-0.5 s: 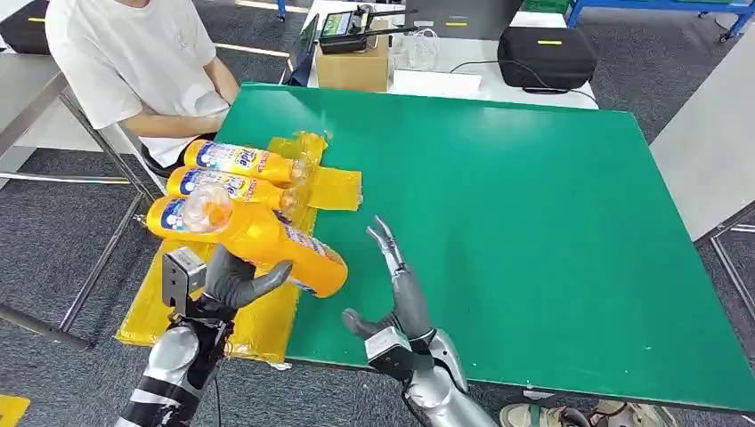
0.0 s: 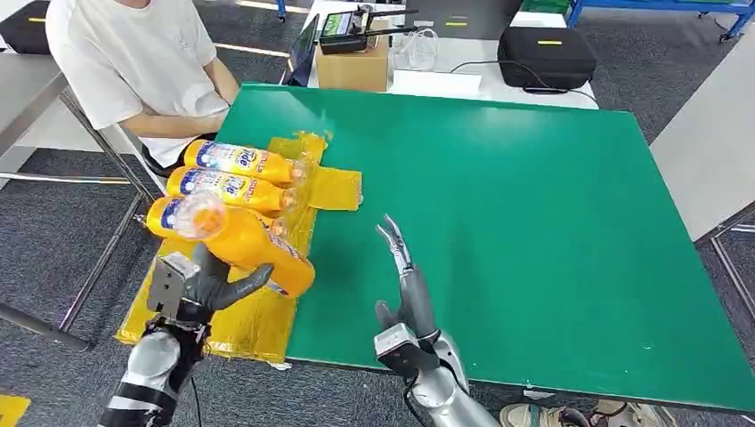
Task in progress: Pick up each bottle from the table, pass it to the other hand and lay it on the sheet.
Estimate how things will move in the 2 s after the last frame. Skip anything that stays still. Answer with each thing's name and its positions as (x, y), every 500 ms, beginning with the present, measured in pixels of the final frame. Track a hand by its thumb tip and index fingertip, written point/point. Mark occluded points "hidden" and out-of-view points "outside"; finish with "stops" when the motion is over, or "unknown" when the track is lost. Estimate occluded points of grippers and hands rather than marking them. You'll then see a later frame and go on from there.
orange detergent bottle: (249, 245) (229, 255) (215, 278) (241, 292) (277, 300)
left robot hand: (270, 268)/(216, 226) (236, 281)/(219, 229) (219, 300)/(224, 250) (253, 312)/(271, 253) (303, 310)/(316, 236)
right robot hand: (380, 304)/(377, 226) (382, 306)/(375, 229) (375, 301)/(363, 224) stops

